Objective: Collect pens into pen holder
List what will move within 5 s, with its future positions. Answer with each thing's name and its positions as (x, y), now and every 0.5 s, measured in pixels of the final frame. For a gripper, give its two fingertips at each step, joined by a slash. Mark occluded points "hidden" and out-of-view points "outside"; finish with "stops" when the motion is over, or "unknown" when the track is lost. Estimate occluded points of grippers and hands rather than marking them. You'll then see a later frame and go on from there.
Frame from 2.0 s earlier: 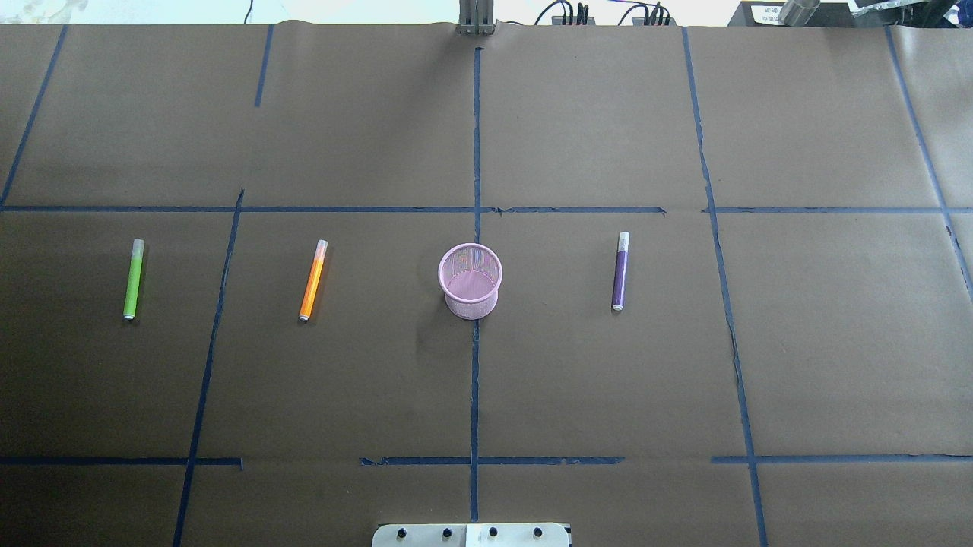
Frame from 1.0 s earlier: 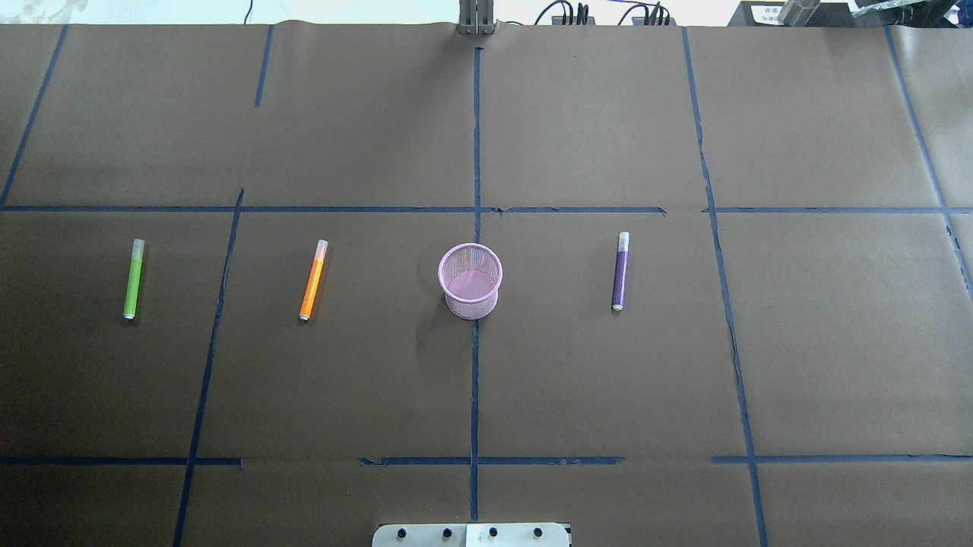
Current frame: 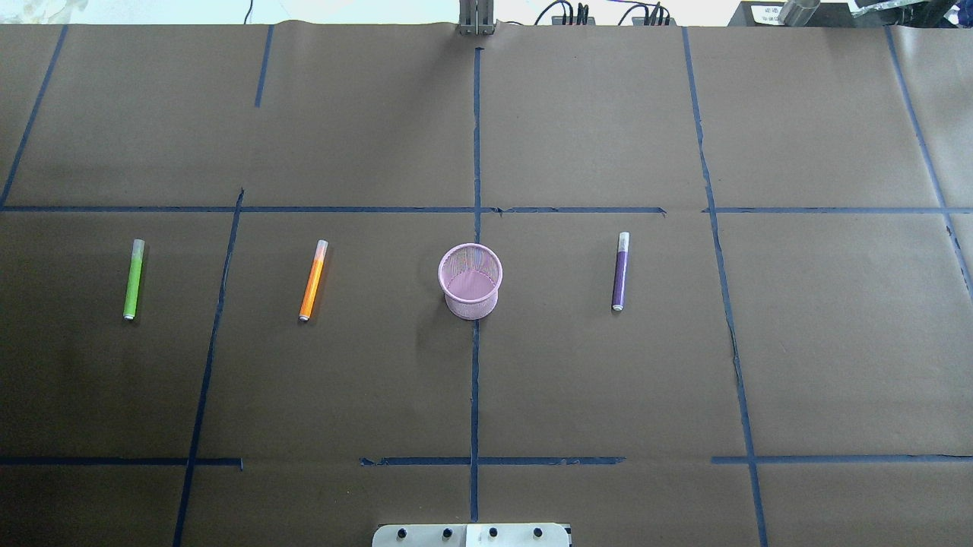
green pen: (134, 280) (134, 280) (134, 280) (134, 280) (134, 280) (134, 280) (134, 276) (138, 262) (207, 225) (303, 210) (391, 223)
robot's left gripper: outside (34, 213)/(91, 215) (117, 255)/(174, 250) (117, 264)/(173, 260) (113, 266)/(167, 263) (125, 266)/(158, 264) (133, 262)/(143, 261) (134, 247)/(144, 246) (199, 197)/(208, 196) (332, 183)/(341, 185) (429, 208)/(439, 211)

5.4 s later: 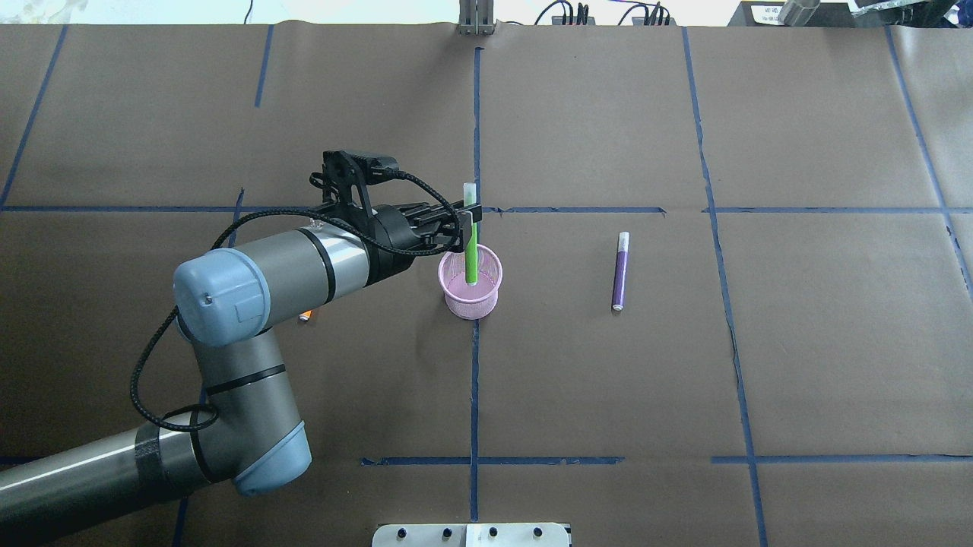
green pen: (470, 234) (468, 213) (463, 211) (467, 229) (470, 246) (472, 263) stops
robot's left gripper: (468, 209)/(477, 212) (465, 185)/(474, 187) (459, 188)/(468, 190) (463, 202)/(478, 205) (440, 194)/(485, 195) (368, 153)/(421, 148) (259, 152)/(313, 141) (210, 196)/(265, 185) (200, 213)/(257, 201) stops

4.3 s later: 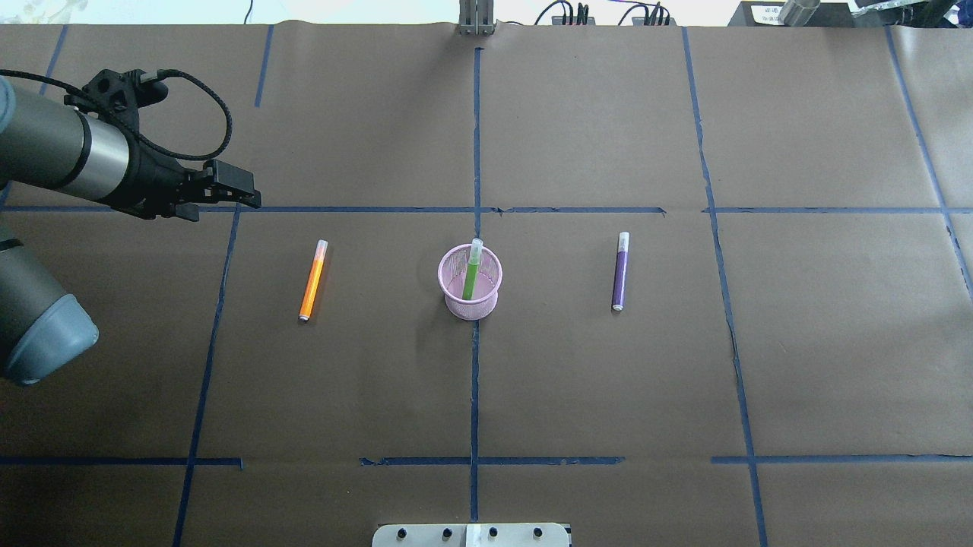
yellow pen: hidden hidden hidden hidden hidden hidden hidden (810, 142) (641, 178) (526, 204) (487, 218)
robot's left gripper: (200, 214)/(257, 202) (202, 217)/(259, 205) (202, 221)/(259, 209) (203, 221)/(260, 209) (204, 220)/(261, 208) (203, 222)/(260, 210) (221, 244)/(278, 234) (233, 252)/(289, 243) (233, 260)/(288, 251) stops
robot's right gripper: outside outside outside outside outside outside (966, 169)/(971, 168) (795, 108)/(803, 108) (621, 141)/(630, 142) (510, 184)/(520, 183) (477, 194)/(488, 193)

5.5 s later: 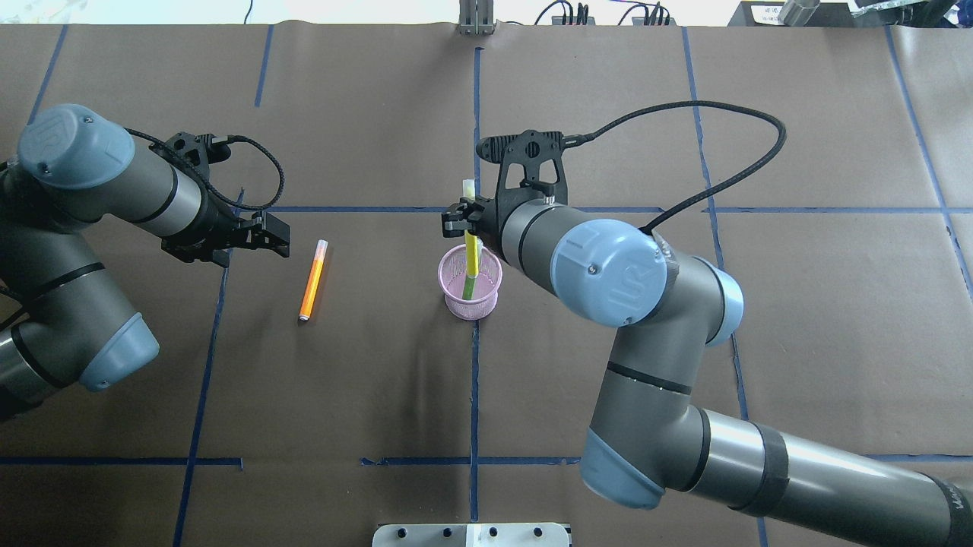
yellow pen: (470, 229) (463, 247) (458, 262) (466, 269) stops
robot's left gripper: (229, 262)/(284, 253) (229, 262)/(284, 253) (229, 262)/(284, 253) (254, 263)/(308, 255) (268, 263)/(323, 262) (278, 259)/(331, 263) (289, 267)/(338, 272) (289, 269)/(336, 273) (294, 270)/(333, 273) (306, 272)/(322, 274) (306, 261)/(317, 262)
robot's right gripper: (464, 205)/(474, 203) (460, 224)/(470, 222) (452, 224)/(482, 219) (431, 226)/(494, 217) (480, 218)/(542, 213) (542, 219)/(607, 219) (551, 212)/(618, 214) (554, 212)/(620, 214) stops

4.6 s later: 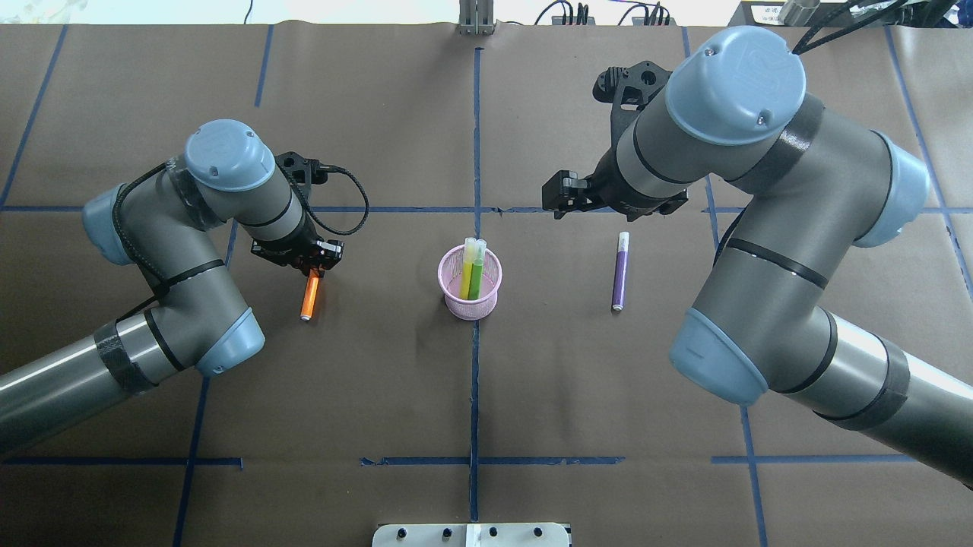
orange pen: (313, 280) (310, 260) (349, 228) (396, 200) (440, 203) (456, 222) (460, 238) (463, 257) (464, 269) stops
robot's left gripper: (308, 272)/(320, 273) (306, 254)/(317, 255) (331, 222)/(342, 223) (396, 186)/(407, 187) (442, 191)/(451, 192) (456, 214)/(465, 216) (457, 225)/(466, 227) (449, 226)/(476, 230) (427, 219)/(474, 220) (356, 188)/(409, 182) (266, 169)/(319, 161)
robot's right gripper: (558, 213)/(624, 215) (562, 214)/(628, 215) (574, 220)/(639, 221) (577, 221)/(643, 223) (583, 224)/(649, 225) (595, 227)/(660, 227) (596, 227)/(661, 227) (596, 225)/(661, 225) (597, 228)/(661, 228) (602, 237)/(663, 238) (596, 238)/(652, 244)

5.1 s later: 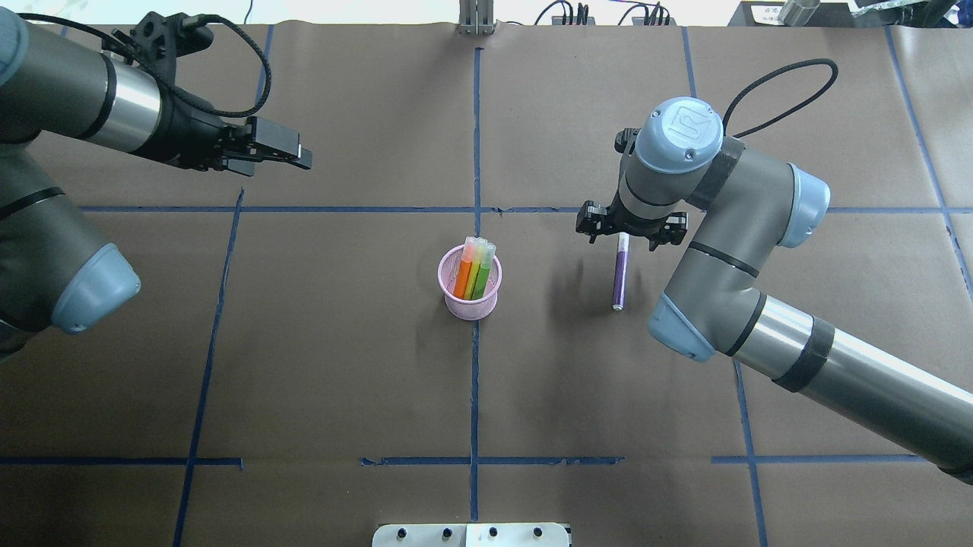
purple pen: (620, 272) (620, 272) (620, 272) (620, 272) (618, 270) (615, 267) (598, 250) (562, 210) (519, 217) (480, 226) (475, 243)
robot's left gripper: (257, 169)/(310, 163) (246, 171)/(299, 166) (246, 172)/(298, 167) (245, 172)/(298, 167) (245, 173)/(298, 168) (245, 174)/(298, 169) (244, 175)/(297, 170) (232, 183)/(284, 178) (229, 186)/(282, 181) (227, 188)/(280, 183) (221, 192)/(274, 187)
robot's right gripper: (595, 239)/(649, 245) (603, 245)/(655, 252) (601, 244)/(652, 252) (601, 247)/(645, 254) (610, 251)/(630, 254) (612, 250)/(621, 251) (595, 234)/(605, 236) (554, 179)/(565, 180) (501, 189)/(513, 189) (470, 200)/(482, 198) (464, 223)/(475, 218)

